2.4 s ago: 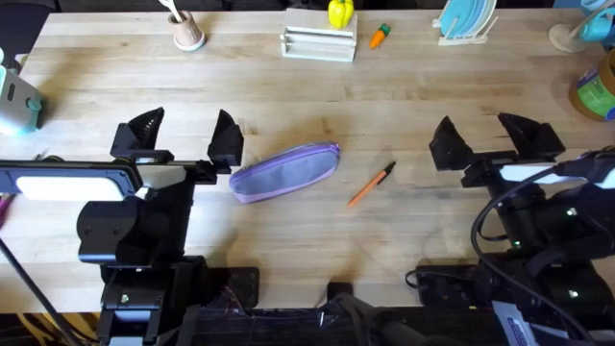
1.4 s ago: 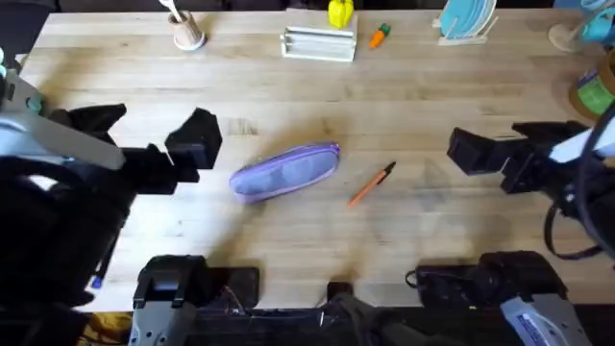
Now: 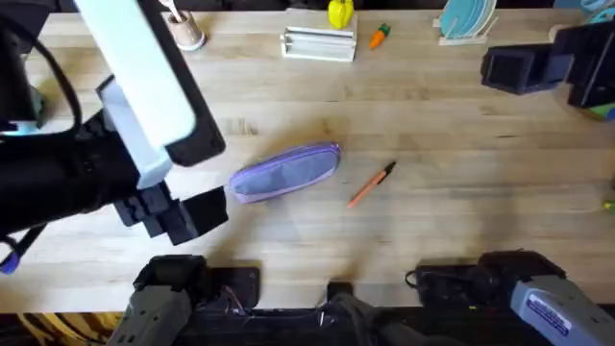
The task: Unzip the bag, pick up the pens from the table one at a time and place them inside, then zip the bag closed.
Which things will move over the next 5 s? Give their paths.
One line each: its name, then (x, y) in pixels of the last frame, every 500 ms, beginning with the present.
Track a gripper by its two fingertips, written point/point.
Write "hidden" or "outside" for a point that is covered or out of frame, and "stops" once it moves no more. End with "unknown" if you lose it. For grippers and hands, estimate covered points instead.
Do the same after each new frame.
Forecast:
left gripper: (200, 117)/(227, 195) (222, 128)/(241, 200) (244, 140)/(256, 205) (255, 162)/(261, 202) (257, 175)/(258, 183) stops
right gripper: (482, 65)/(502, 62) (482, 70)/(501, 66) (481, 73)/(500, 69) (481, 73)/(498, 69) (444, 86)/(427, 85) (365, 120)/(354, 124) (345, 150)/(348, 118) (343, 163)/(338, 119) (345, 170)/(337, 125) (342, 172)/(335, 134) (339, 167)/(335, 143)

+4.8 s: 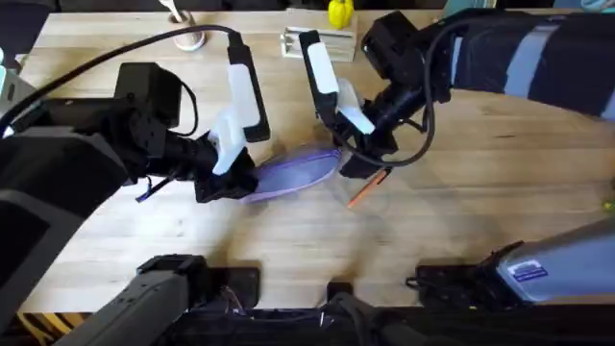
left gripper: (257, 175)/(258, 183) (257, 175)/(258, 183) (259, 175)/(261, 183) (259, 175)/(261, 184) (257, 176)/(259, 185) (256, 177)/(258, 185) (255, 176)/(257, 189) (255, 173)/(256, 191) (255, 166)/(259, 198) (241, 143)/(255, 198) (214, 124)/(237, 187)
right gripper: (339, 172)/(333, 140) (340, 160)/(337, 147) (342, 143)/(341, 137) (341, 135)/(340, 129) (302, 145)/(301, 140) (252, 161)/(251, 156) (258, 164)/(256, 121) (289, 150)/(292, 98) (309, 145)/(316, 88) (307, 155)/(312, 93) (305, 158)/(310, 107)

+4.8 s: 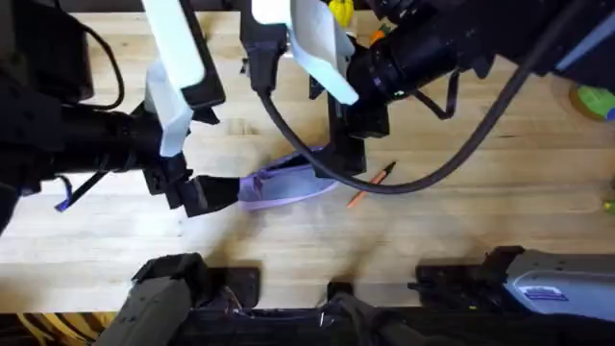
right gripper: (307, 158)/(310, 99) (302, 158)/(309, 121) (299, 161)/(300, 149) (294, 168)/(294, 160) (295, 183)/(291, 160) (298, 193)/(291, 153) (314, 163)/(323, 135) (343, 113)/(384, 108) (362, 127)/(412, 142) (368, 161)/(409, 184) (369, 170)/(392, 189)

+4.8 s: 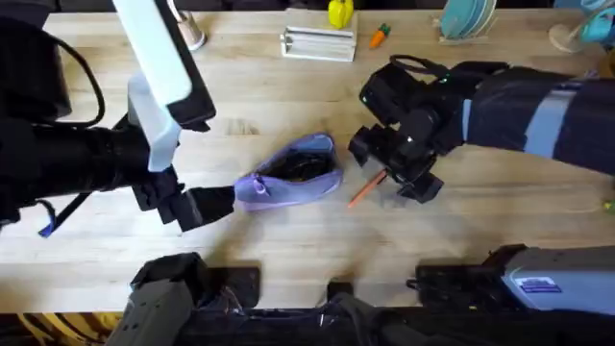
orange pen with black cap: (372, 185) (373, 185) (374, 172) (378, 116) (340, 136) (309, 155) (298, 169) stops
left gripper: (210, 129)/(235, 193) (210, 129)/(235, 193) (210, 129)/(235, 193) (210, 129)/(235, 193) (210, 129)/(235, 193) (210, 129)/(235, 193) (210, 129)/(235, 193) (210, 129)/(235, 193) (210, 129)/(235, 193) (219, 133)/(234, 193) (230, 139)/(231, 192)
right gripper: (362, 166)/(397, 193) (379, 176)/(384, 183) (383, 161)/(388, 167) (392, 103)/(397, 109) (356, 122)/(361, 128) (321, 144)/(326, 150) (308, 162)/(313, 168) (294, 162)/(317, 180) (287, 159)/(323, 184) (271, 154)/(303, 166) (253, 148)/(278, 144)

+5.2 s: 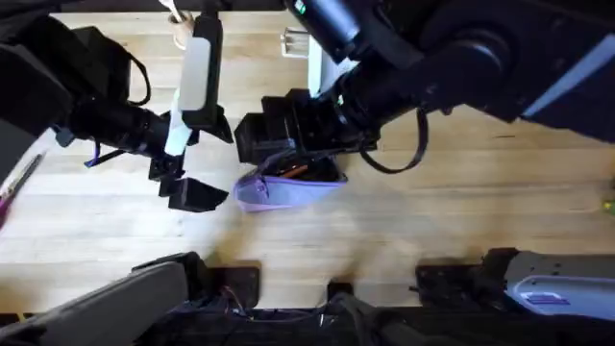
purple zippered pencil bag: (291, 176) hidden (291, 176) (291, 171) (291, 165) (293, 161) (293, 161) (294, 161) stops
left gripper: (233, 143)/(229, 193) (226, 140)/(224, 190) (229, 142)/(227, 190) (230, 143)/(228, 191) (231, 144)/(229, 191) (243, 139)/(244, 185) (256, 140)/(258, 169) (258, 148)/(261, 156) (261, 147)/(263, 154) (261, 147)/(264, 155) (261, 145)/(263, 160)
right gripper: (242, 160)/(267, 150) (214, 217)/(246, 193) (227, 195)/(256, 183) (235, 178)/(253, 170) (243, 160)/(249, 156) (245, 154)/(249, 151) (257, 152)/(262, 149) (294, 145)/(299, 143) (337, 136)/(343, 136) (359, 148)/(368, 151) (361, 119)/(394, 128)

